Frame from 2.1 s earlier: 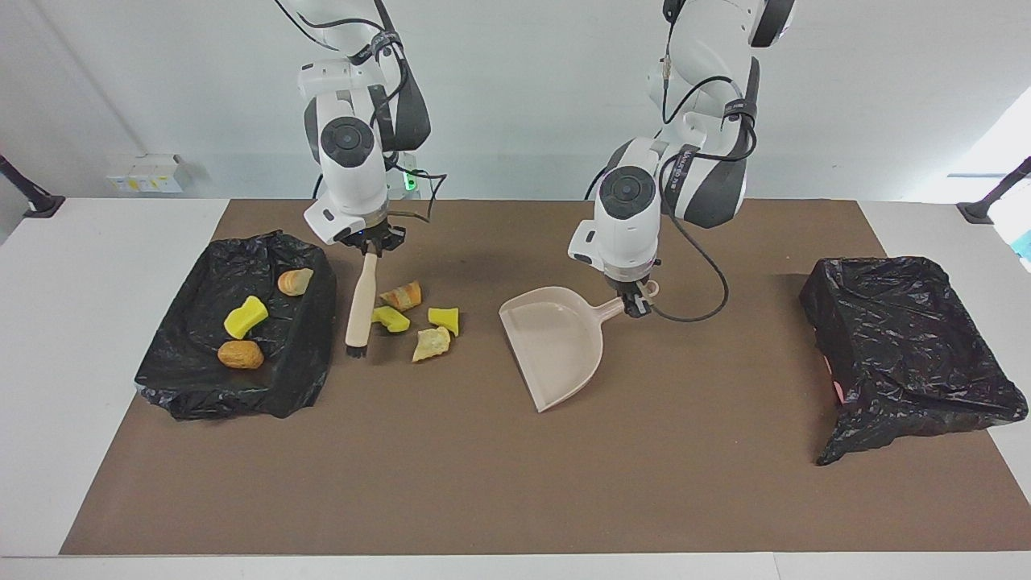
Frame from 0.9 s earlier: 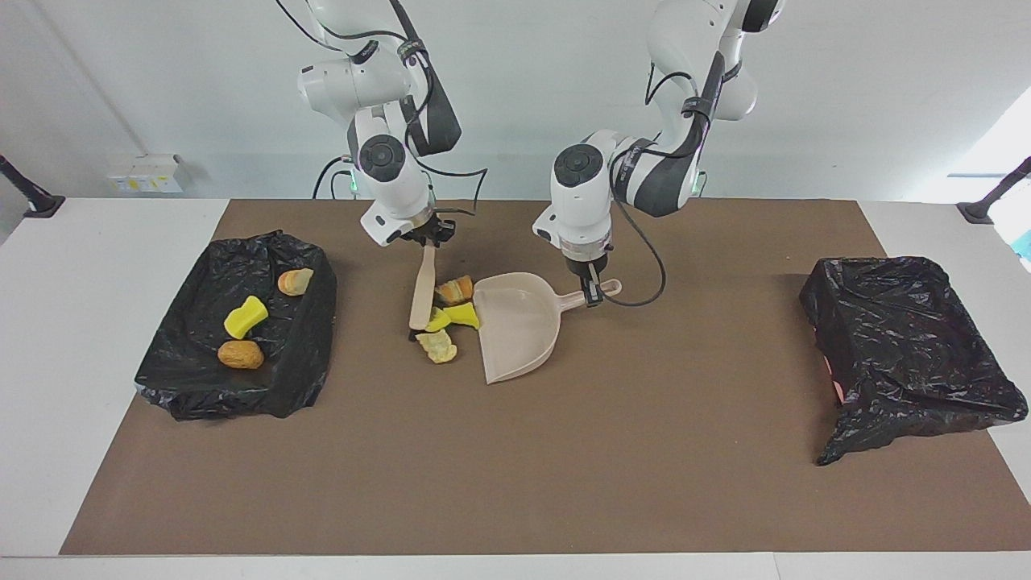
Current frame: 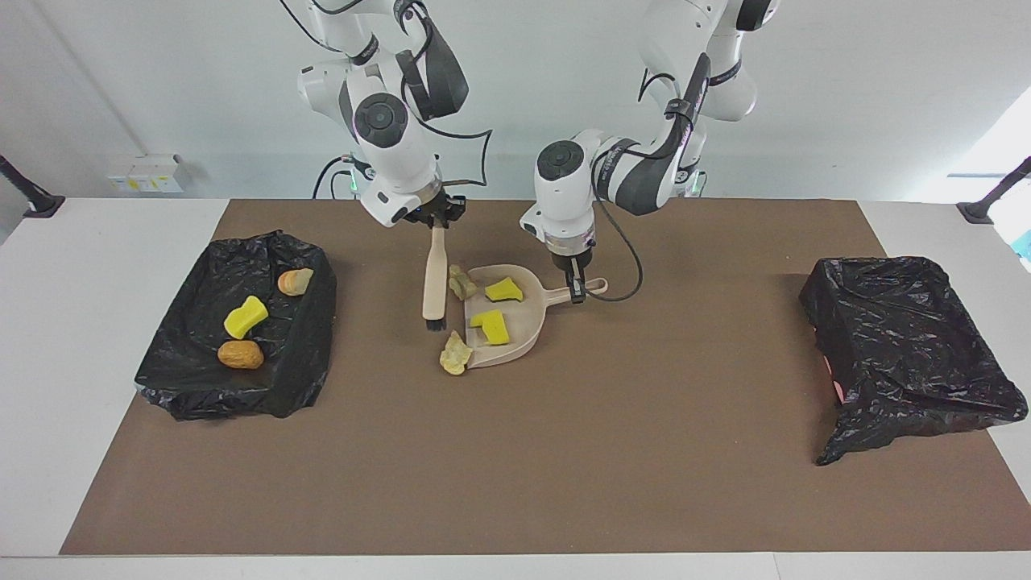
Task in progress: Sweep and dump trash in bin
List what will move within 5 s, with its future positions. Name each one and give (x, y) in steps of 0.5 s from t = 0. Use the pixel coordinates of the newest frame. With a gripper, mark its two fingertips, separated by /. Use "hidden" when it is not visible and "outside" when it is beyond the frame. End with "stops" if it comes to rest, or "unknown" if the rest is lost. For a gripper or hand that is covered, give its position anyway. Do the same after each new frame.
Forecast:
beige hand brush: (435, 274) (384, 317) (435, 325) (462, 297) (426, 282) (430, 269) (469, 253) (521, 243) (528, 250) (526, 251) (519, 250)
beige dustpan: (514, 313) (514, 314) (515, 319) (516, 319) (521, 323) (548, 337) (601, 341) (688, 328) (759, 309) (801, 293) (895, 289)
large yellow sponge piece: (490, 327) (491, 327) (499, 328) (525, 319) (531, 323) (560, 335) (617, 340) (700, 332) (769, 318) (812, 304) (909, 295)
small yellow sponge piece: (503, 290) (503, 292) (503, 295) (506, 294) (512, 298) (539, 309) (591, 310) (676, 297) (746, 282) (789, 267) (881, 262)
bread piece: (461, 282) (464, 285) (463, 290) (469, 289) (474, 292) (499, 303) (547, 301) (632, 280) (706, 258) (748, 245) (833, 247)
bread piece: (454, 353) (453, 353) (462, 346) (496, 318) (501, 322) (527, 335) (581, 338) (662, 323) (736, 303) (779, 287) (869, 283)
robot's left gripper: (575, 291)/(577, 302) (575, 290)/(578, 301) (577, 288)/(581, 299) (577, 288)/(581, 299) (580, 292)/(585, 303) (611, 305)/(617, 317) (670, 310)/(677, 323) (764, 308)/(771, 322) (829, 297)/(837, 311) (876, 284)/(884, 298) (984, 264)/(994, 277)
robot's right gripper: (432, 226)/(444, 225) (366, 272)/(379, 271) (411, 282)/(423, 279) (448, 253)/(459, 250) (401, 230)/(414, 227) (416, 225)/(428, 223) (463, 211)/(474, 210) (520, 206)/(531, 206) (524, 213)/(535, 213) (521, 215)/(532, 215) (505, 226)/(543, 225)

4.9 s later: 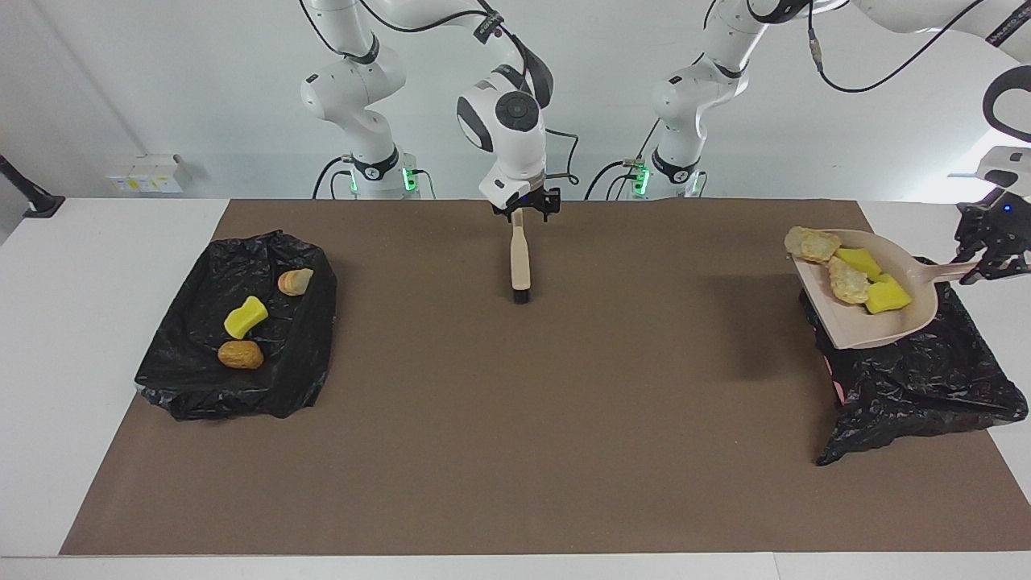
beige dustpan: (873, 287) (929, 294) (966, 300) (990, 292) (997, 281) (938, 298) (819, 322) (725, 332) (630, 332) (564, 359) (522, 381)
large yellow sponge piece: (886, 295) (943, 299) (981, 305) (949, 344) (930, 350) stops
small yellow sponge piece: (859, 259) (910, 267) (940, 272) (918, 302) (906, 314) stops
bread piece: (812, 243) (843, 263) (849, 283) (851, 288) (851, 288) (851, 288) hidden (851, 288) stops
bread piece: (847, 280) (898, 291) (928, 300) (889, 325) (872, 333) (872, 333) hidden (872, 333) stops
robot's left gripper: (960, 267)/(970, 280) outside outside outside outside (1029, 217)/outside (882, 245)/(899, 254) (750, 255)/(767, 261) (638, 252)/(654, 256) (558, 284)/(573, 287) (529, 306)/(543, 308)
robot's right gripper: (512, 220)/(544, 220) (466, 252)/(510, 252) (393, 254)/(442, 258) (326, 235)/(377, 242) (257, 187)/(305, 199) (204, 171)/(261, 174) stops

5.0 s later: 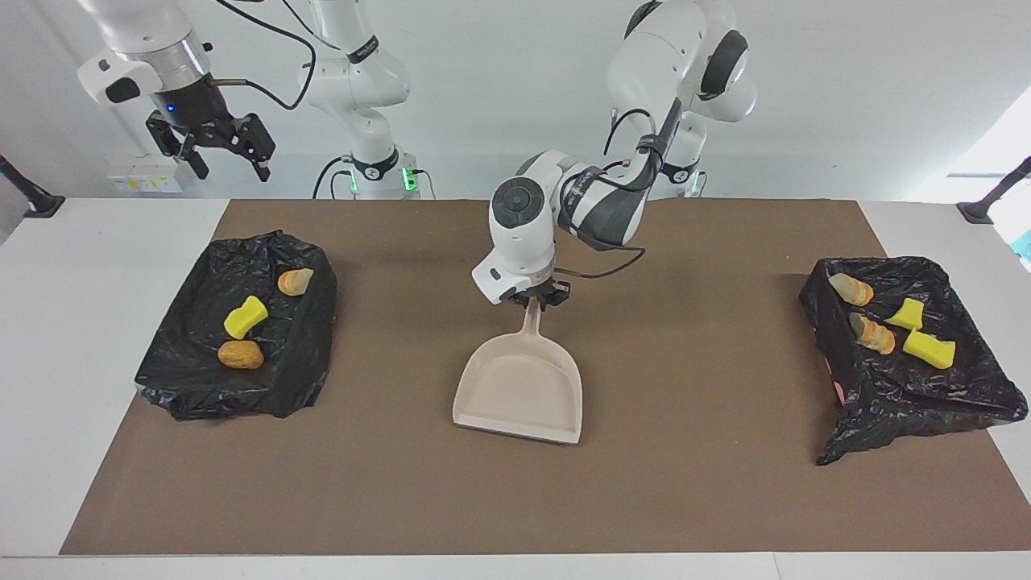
robot's left gripper: (527, 306)/(542, 308) (511, 307)/(540, 310) (583, 330)/(633, 326) (720, 314)/(776, 309) (771, 270)/(831, 274) (779, 226)/(839, 229) (774, 214)/(832, 218) (791, 209)/(850, 211) stops

